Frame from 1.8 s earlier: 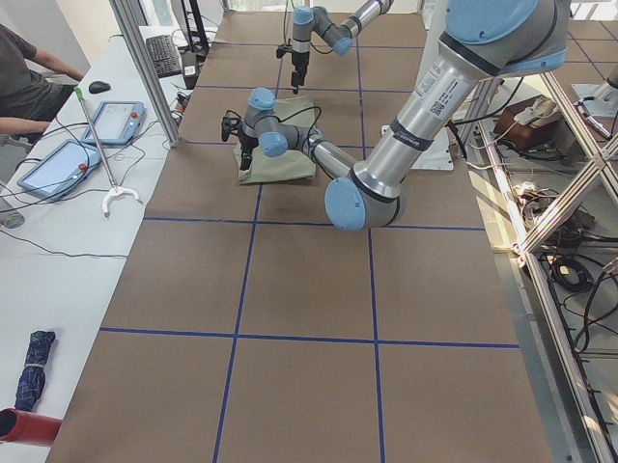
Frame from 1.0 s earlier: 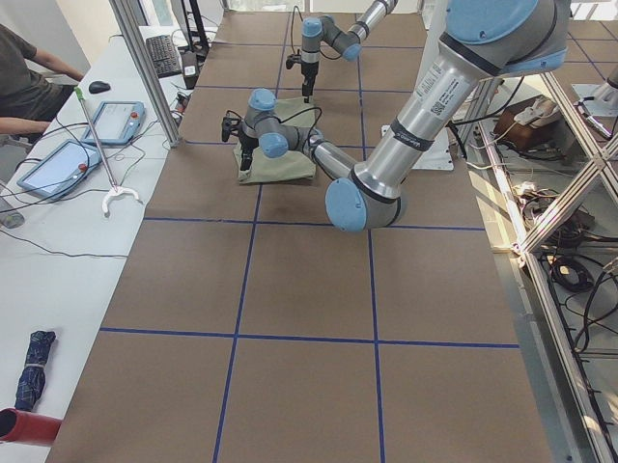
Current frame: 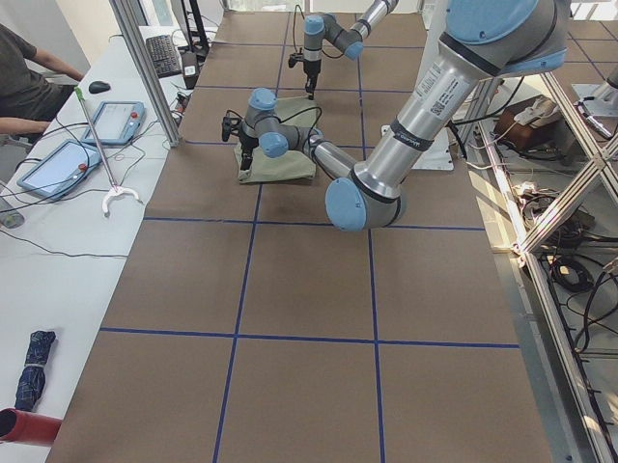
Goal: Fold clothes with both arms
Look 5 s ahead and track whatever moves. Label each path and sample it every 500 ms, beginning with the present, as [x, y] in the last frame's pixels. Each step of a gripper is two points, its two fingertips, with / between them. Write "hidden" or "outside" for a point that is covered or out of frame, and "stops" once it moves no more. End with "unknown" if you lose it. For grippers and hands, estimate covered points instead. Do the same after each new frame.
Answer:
olive green shirt: [277, 142] [299, 134] [320, 125] [341, 117] [341, 117] [340, 118] [340, 118] [340, 118] [340, 118] [340, 118] [335, 121]
robot's left gripper: [243, 169]/[244, 151] [243, 169]/[244, 150] [242, 169]/[243, 150] [245, 164]/[246, 145] [286, 160]/[285, 139] [328, 156]/[324, 138] [331, 159]/[326, 142] [326, 162]/[321, 144] [331, 161]/[326, 144] [331, 158]/[328, 149] [325, 154]/[324, 152]
robot's right gripper: [312, 100]/[312, 100] [346, 92]/[346, 92] [388, 94]/[388, 93] [382, 96]/[383, 90] [333, 76]/[340, 71] [322, 70]/[330, 66] stops

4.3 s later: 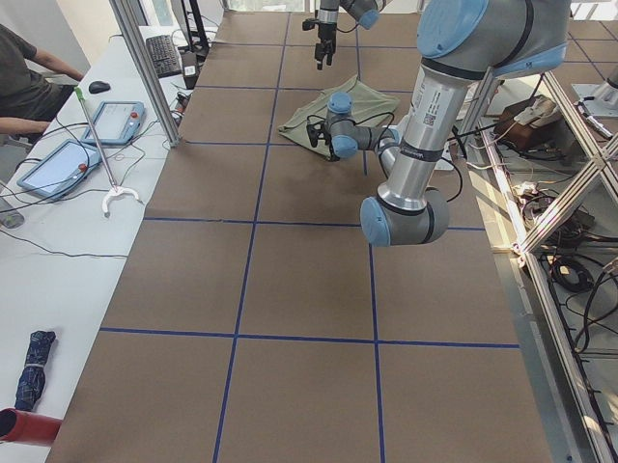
olive green shirt: [340, 118] [340, 118] [328, 124] [315, 132] [300, 138] [285, 144] [278, 147] stops
robot's left gripper: [332, 160]/[327, 145] [329, 154]/[328, 152] [313, 156]/[312, 155] [275, 166]/[275, 165] [239, 162]/[239, 161] [218, 154]/[218, 152] [209, 160]/[211, 147] [203, 171]/[208, 152] [217, 182]/[223, 163] [229, 176]/[235, 156] [230, 175]/[237, 156]
robot's right gripper: [320, 71]/[328, 67] [320, 71]/[328, 67] [318, 70]/[326, 66] [316, 70]/[324, 66] [313, 72]/[321, 68] [311, 73]/[320, 70] [309, 77]/[317, 73] [308, 90]/[314, 81] [309, 108]/[313, 96] [315, 127]/[315, 113] [327, 134]/[326, 120]

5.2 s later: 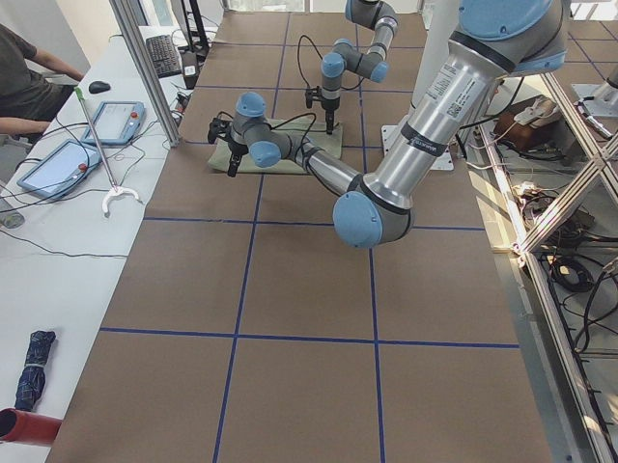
robot's left gripper: [231, 176]/[237, 156] [232, 175]/[238, 156] [233, 175]/[239, 156] [238, 174]/[243, 155] [242, 174]/[247, 154] [243, 173]/[247, 154] [243, 175]/[247, 155] [243, 174]/[247, 155] [243, 173]/[247, 153] [247, 170]/[251, 150] [248, 169]/[252, 149]
robot's right gripper: [329, 134]/[329, 120] [331, 133]/[331, 118] [333, 129]/[332, 114] [333, 120]/[332, 106] [331, 114]/[330, 99] [313, 114]/[313, 100] [305, 124]/[304, 109] [307, 125]/[306, 110] [308, 121]/[308, 107] [306, 107]/[306, 93] [296, 108]/[296, 93]

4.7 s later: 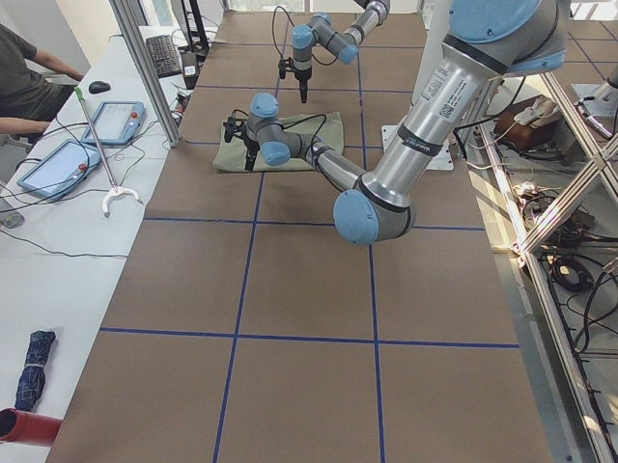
robot's left gripper: [248, 169]/[252, 149] [248, 167]/[252, 147] [247, 151]/[252, 130] [246, 147]/[252, 126] stops
robot's right gripper: [304, 104]/[304, 90] [294, 112]/[293, 97] [293, 123]/[290, 109] [291, 127]/[288, 113] [286, 124]/[284, 110] [282, 119]/[280, 105] [277, 113]/[275, 99] [271, 118]/[269, 104] [278, 123]/[275, 108] stops

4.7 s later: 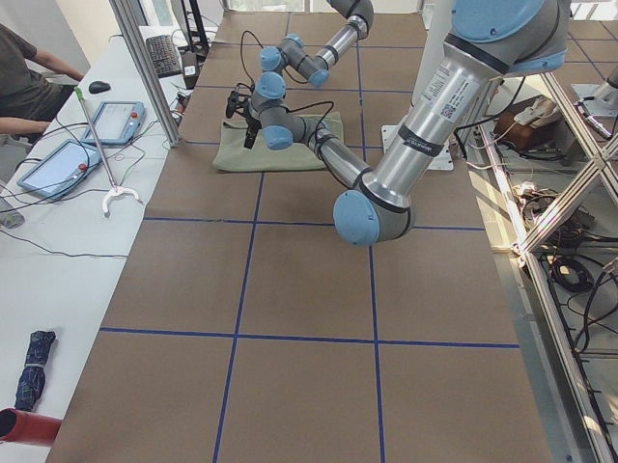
robot's left gripper: [247, 146]/[252, 125] [247, 146]/[252, 125] [247, 146]/[253, 125] [247, 146]/[253, 125] [253, 146]/[258, 124] [301, 148]/[299, 126] [344, 156]/[337, 137] [352, 161]/[344, 143] [341, 165]/[333, 148] stops
robot's right gripper: [282, 124]/[279, 110] [279, 121]/[277, 106] [277, 115]/[275, 101] [272, 112]/[270, 97] [270, 106]/[268, 93] [295, 86]/[294, 74] [303, 83]/[303, 71] stops

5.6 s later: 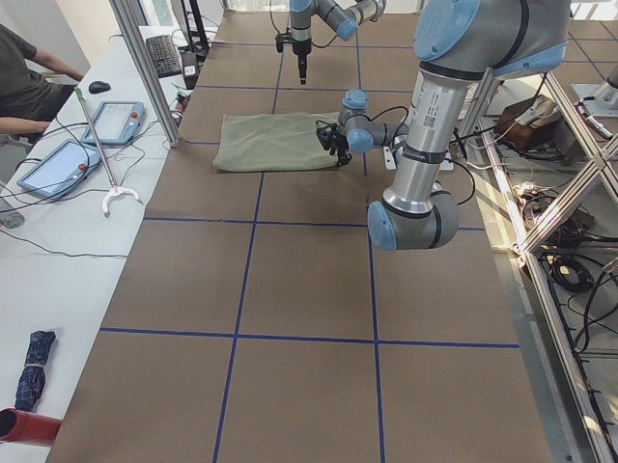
robot's left gripper: [338, 167]/[332, 154] [335, 162]/[334, 160] [336, 159]/[335, 157] [337, 154]/[336, 152] stops
robot's right gripper: [304, 85]/[303, 73] [303, 85]/[303, 73] [304, 87]/[305, 75] [317, 101]/[322, 90] [330, 114]/[338, 104] [334, 120]/[342, 110] [334, 125]/[343, 115] [336, 128]/[344, 117] stops

